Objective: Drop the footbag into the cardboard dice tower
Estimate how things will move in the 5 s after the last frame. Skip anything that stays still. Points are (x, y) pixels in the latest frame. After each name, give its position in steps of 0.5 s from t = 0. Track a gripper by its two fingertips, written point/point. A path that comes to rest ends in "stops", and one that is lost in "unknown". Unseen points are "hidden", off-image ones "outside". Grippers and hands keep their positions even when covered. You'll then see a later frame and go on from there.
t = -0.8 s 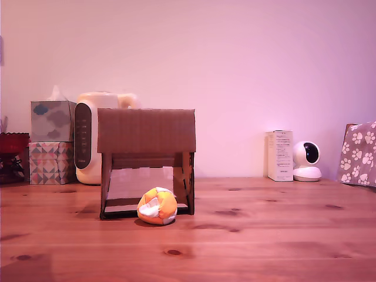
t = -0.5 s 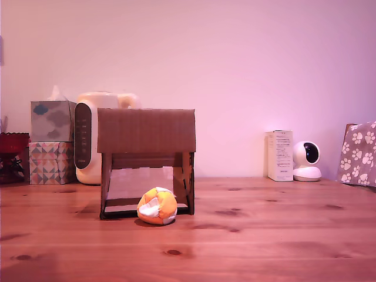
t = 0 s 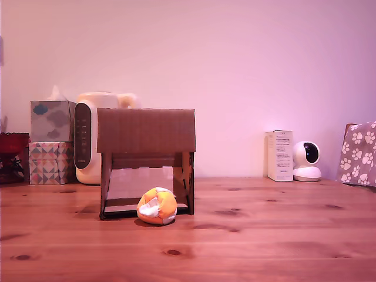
orange and white footbag: (157, 206) (157, 206) (157, 206) (157, 206) (157, 206) (157, 206) (157, 206) (157, 206) (153, 207) (157, 208) (174, 195)
gripper: outside (6, 43)/(6, 42) (93, 105)/(94, 104) (127, 160)/(127, 160) (135, 167)/(138, 165) (123, 160)/(162, 139) (140, 186)/(181, 172) (148, 204)/(190, 195) (143, 213)/(173, 208) (161, 215)/(170, 212) (176, 197)/(184, 194)

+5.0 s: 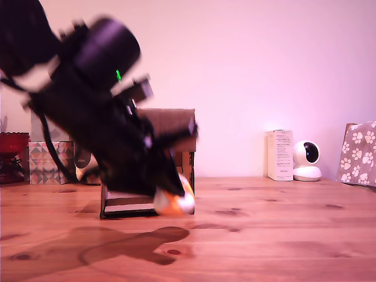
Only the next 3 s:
orange and white footbag: (174, 195) (157, 137) (140, 78) (138, 55) (147, 88) (144, 157) (148, 202)
gripper: (176, 197)/(184, 194) (169, 119)/(177, 115) (139, 41)/(146, 38) (136, 68)/(143, 66) (151, 97)/(157, 96) (142, 94)/(164, 88) (144, 79)/(154, 76)

